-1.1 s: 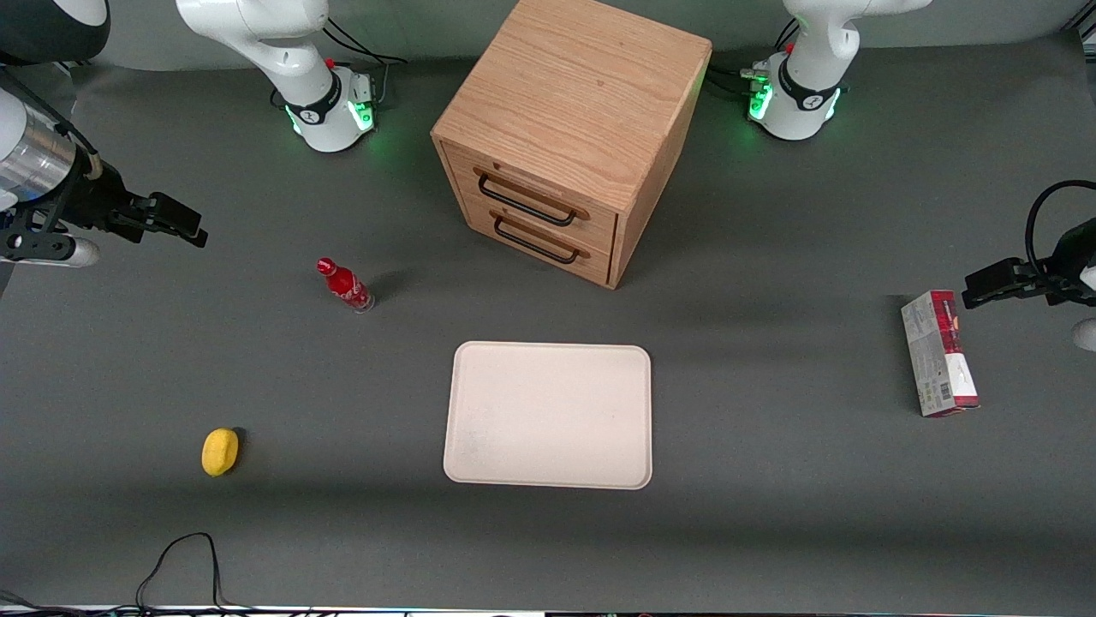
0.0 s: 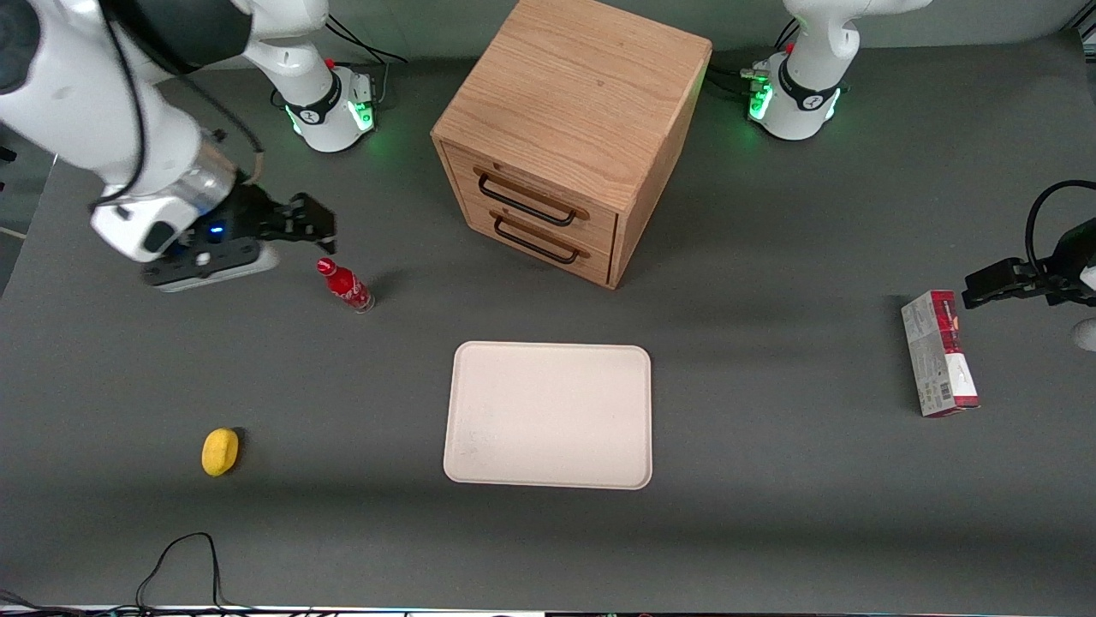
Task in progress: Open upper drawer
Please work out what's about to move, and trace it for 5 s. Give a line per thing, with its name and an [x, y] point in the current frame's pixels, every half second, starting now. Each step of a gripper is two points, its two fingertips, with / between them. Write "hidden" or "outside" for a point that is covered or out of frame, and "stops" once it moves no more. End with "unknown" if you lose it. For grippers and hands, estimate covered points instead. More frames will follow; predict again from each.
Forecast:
wooden upper drawer with black handle: [563, 134] [563, 134] [563, 134] [563, 134] [562, 136] [531, 193] [504, 243] [494, 258] stops
gripper: [266, 265]/[329, 250] [409, 215]/[455, 170] [472, 229]/[497, 177] [499, 247]/[520, 198] [506, 256]/[527, 207] [485, 305]/[509, 258] [433, 381]/[462, 333] [412, 397]/[445, 348] [279, 379]/[335, 337] [174, 275]/[240, 260] [146, 226]/[205, 221]

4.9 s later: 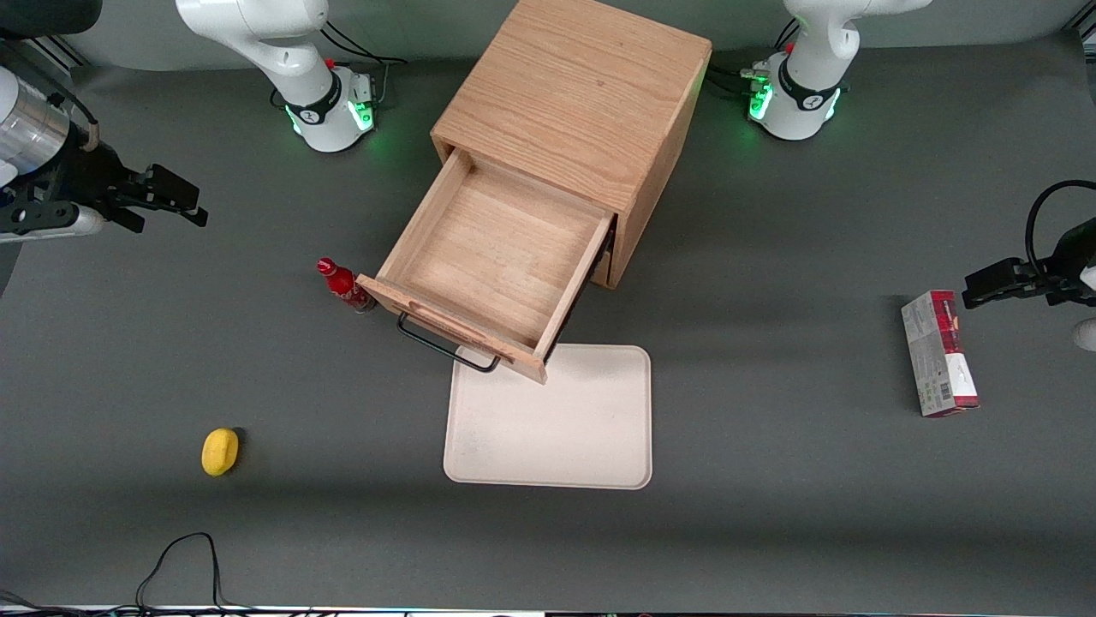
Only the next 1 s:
gripper: [145, 229]/[204, 223] [130, 240]/[193, 236] [132, 239]/[193, 245]

